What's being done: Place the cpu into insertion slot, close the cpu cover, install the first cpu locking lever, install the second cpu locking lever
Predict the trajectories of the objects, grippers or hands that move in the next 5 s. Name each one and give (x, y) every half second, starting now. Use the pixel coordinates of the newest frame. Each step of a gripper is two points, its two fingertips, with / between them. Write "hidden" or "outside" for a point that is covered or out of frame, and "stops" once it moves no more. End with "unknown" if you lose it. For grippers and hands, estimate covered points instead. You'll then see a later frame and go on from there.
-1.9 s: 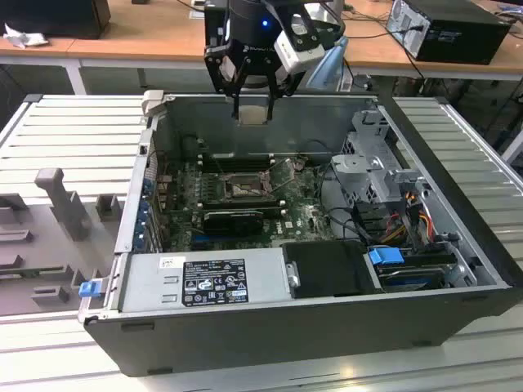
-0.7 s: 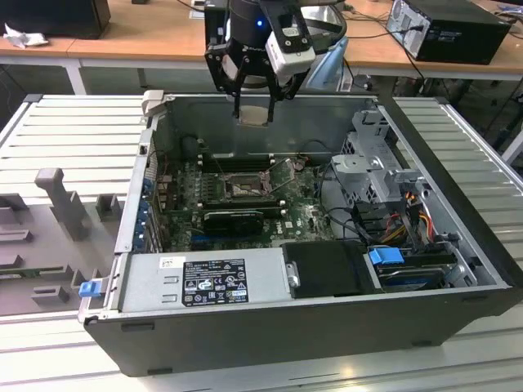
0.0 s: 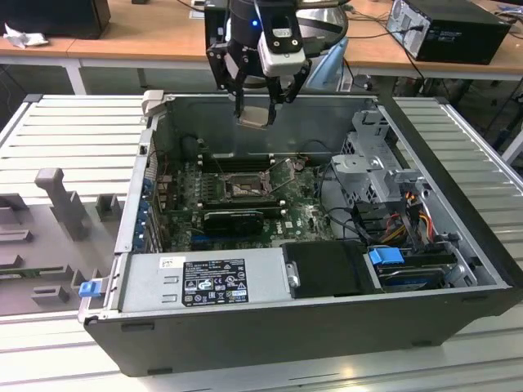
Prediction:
gripper: (269, 122)/(241, 116) (269, 123)/(243, 116) (270, 124)/(244, 116) (270, 125)/(245, 116) (270, 126)/(246, 116) (270, 127)/(247, 116) (270, 128)/(248, 116) (269, 129)/(249, 117) (269, 130)/(250, 117) stops

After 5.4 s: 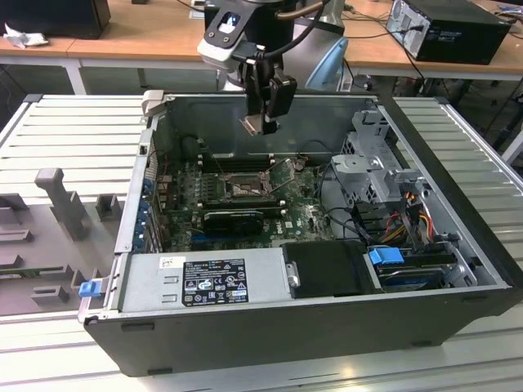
silver cpu chip: (260, 123) (260, 124) (261, 126) (261, 128) (260, 133) (260, 137) (259, 142) (258, 146) (257, 149) (256, 151) (255, 157)
gripper: (267, 133)/(255, 118) (266, 134)/(256, 118) (265, 136)/(257, 119) (264, 139)/(257, 123) (263, 142)/(259, 125) (262, 143)/(259, 127) (261, 150)/(258, 133) (260, 156)/(256, 139) (258, 160)/(255, 143) (258, 163)/(254, 146) (256, 168)/(253, 151)

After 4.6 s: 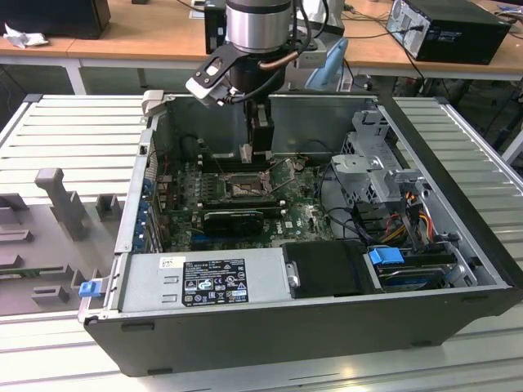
silver cpu chip: (256, 152) (255, 158) (254, 163) (253, 168) (252, 173) (251, 176) (250, 177) (249, 179) (247, 180) stops
gripper: (257, 164)/(254, 147) (256, 168)/(253, 151) (256, 174)/(253, 157) (255, 179)/(252, 162) (252, 183)/(250, 166) (251, 186)/(248, 169) (249, 187)/(247, 170) (248, 188)/(246, 172) (247, 190)/(245, 173) stops

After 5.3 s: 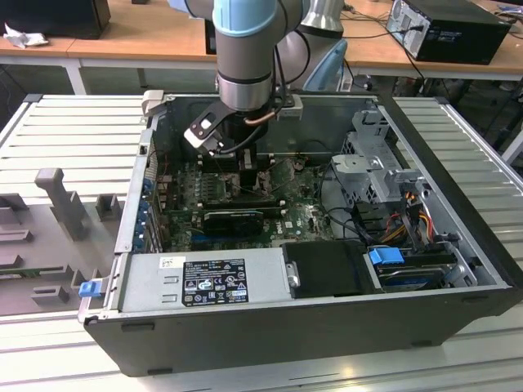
gripper: (246, 193)/(245, 177) (246, 194)/(245, 178) (246, 195)/(245, 179) (246, 195)/(245, 179) (246, 195)/(245, 179) (247, 197)/(245, 177) (247, 196)/(245, 175) (246, 191)/(245, 178) (246, 185)/(246, 182) stops

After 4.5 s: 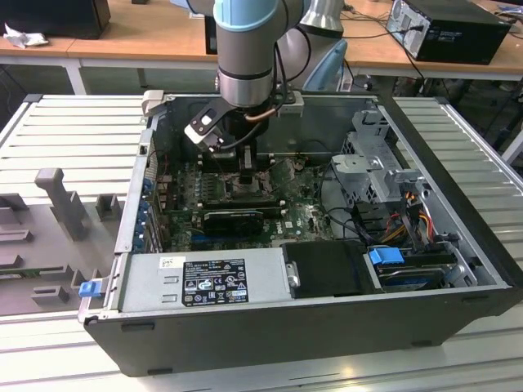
gripper: (246, 183)/(246, 183) (246, 182)/(246, 182) (246, 179)/(246, 178) (248, 174)/(248, 173) (253, 174)/(253, 173) (254, 172)/(254, 172) (254, 167)/(254, 167) (255, 161)/(255, 161) (260, 161)/(260, 161) (269, 161)/(269, 160) (281, 160)/(281, 160)

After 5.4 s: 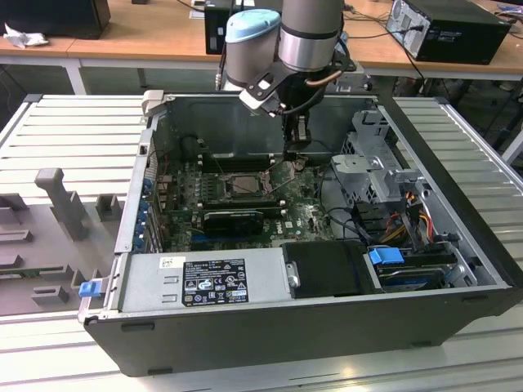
metal cpu cover frame: (279, 175) (279, 175) (279, 175) (279, 175) (279, 175) (279, 174) (276, 173) (271, 174) (265, 177) (258, 180) (251, 183)
gripper: (289, 161)/(288, 160) (295, 162)/(295, 162) (297, 164)/(297, 163) (300, 165)/(300, 165) (302, 167)/(302, 166) (302, 169)/(302, 169) (295, 169)/(295, 169) (289, 170)/(289, 169) (282, 170)/(282, 170) (276, 170)/(276, 170) (270, 170)/(270, 170)

